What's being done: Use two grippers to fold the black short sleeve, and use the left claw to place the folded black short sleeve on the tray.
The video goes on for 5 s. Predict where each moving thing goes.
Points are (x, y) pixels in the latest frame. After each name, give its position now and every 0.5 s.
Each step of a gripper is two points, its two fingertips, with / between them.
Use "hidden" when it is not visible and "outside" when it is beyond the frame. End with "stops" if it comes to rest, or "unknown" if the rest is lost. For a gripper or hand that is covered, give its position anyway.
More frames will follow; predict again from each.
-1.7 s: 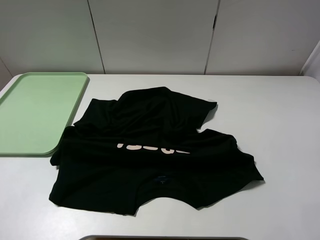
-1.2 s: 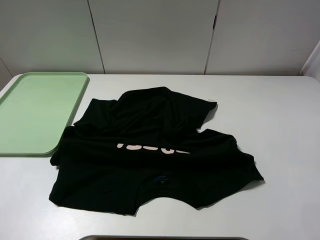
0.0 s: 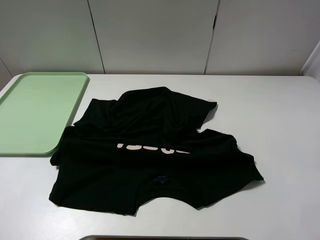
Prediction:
left gripper: outside outside outside (49, 91)/(58, 141) (75, 120)/(70, 156) (84, 126)/(76, 153) (91, 132)/(83, 156) (94, 141)/(86, 165) (91, 149)/(82, 174) (90, 152)/(80, 176) (87, 159)/(81, 174)
right gripper: outside outside outside (245, 84)/(225, 128) (234, 110)/(229, 141) (225, 122)/(226, 147) (217, 136)/(220, 159) (214, 147)/(218, 169) (213, 153)/(218, 177) (212, 159)/(217, 183) (214, 168)/(217, 184)

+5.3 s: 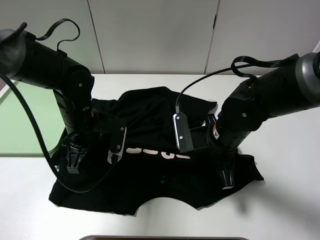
black short-sleeve shirt: (151, 155) (151, 155) (153, 152) (154, 150) (157, 140) (158, 113) (160, 85) (161, 57) (163, 58) (165, 60) (170, 64)
left gripper: (84, 166)/(82, 171) (84, 166)/(82, 171) (78, 157)/(76, 161) (73, 147)/(71, 151) (60, 139)/(57, 143) outside outside outside outside outside outside
right gripper: (217, 176)/(219, 181) (217, 176)/(219, 180) (223, 171)/(225, 175) (229, 166)/(231, 170) (242, 160)/(243, 164) outside outside outside outside outside outside

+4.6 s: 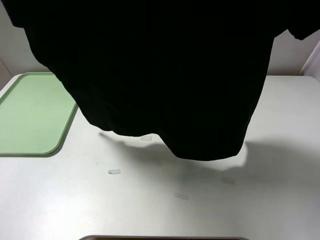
black short-sleeve shirt: (166, 61) (172, 66) (178, 71) (181, 80) (182, 85) (182, 80) (183, 91) (183, 106) (183, 115) (183, 120) (183, 122)
left gripper: outside outside outside outside outside (114, 37)/(112, 40) (124, 59)/(121, 61) (129, 83)/(127, 86) (132, 104)/(129, 107) (133, 118)/(131, 121) (132, 113)/(129, 117)
right gripper: outside outside outside outside outside (252, 21)/(253, 24) (239, 46)/(241, 49) (235, 79)/(237, 81) (237, 99)/(239, 102) (239, 112)/(241, 115) (245, 108)/(248, 113)

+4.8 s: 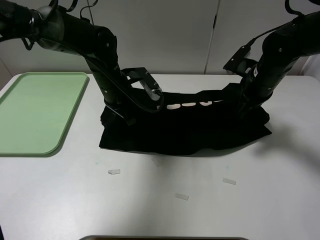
left gripper: (134, 121)/(131, 124) (128, 101)/(125, 108) (123, 80)/(120, 91) outside outside outside outside outside outside outside outside
right gripper: (239, 115)/(242, 118) (255, 97)/(257, 104) (271, 80)/(272, 91) (276, 77)/(276, 87) (273, 82)/(273, 90) (270, 86)/(270, 92) (266, 86)/(267, 92) (261, 85)/(263, 91) (259, 81)/(261, 87) (256, 90)/(281, 85) (254, 100)/(285, 93)

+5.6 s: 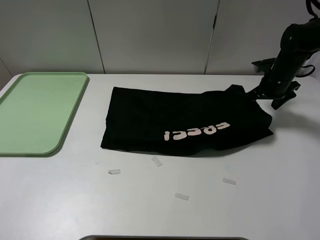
black short-sleeve shirt: (182, 121) (183, 121) (184, 120) (188, 120) (201, 117) (217, 113) (222, 112) (213, 118) (207, 120) (207, 119) (207, 118)
right gripper: (254, 108)/(274, 109) (258, 113)/(275, 115) (263, 113)/(271, 115) (267, 107)/(271, 108) (279, 94)/(282, 95) (294, 80)/(297, 81) (284, 72)/(287, 73) (259, 91)/(262, 91) (237, 103)/(241, 103) (222, 104)/(240, 104) (215, 92)/(246, 88)

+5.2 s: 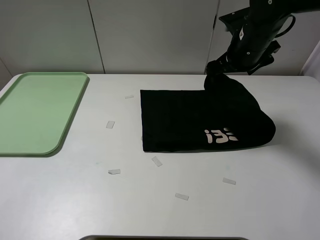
right gripper: (214, 80)/(250, 74) (224, 92)/(251, 90) (233, 100)/(252, 102) (233, 90)/(261, 90) (259, 84)/(295, 77) (288, 128)/(291, 135) outside outside outside outside outside

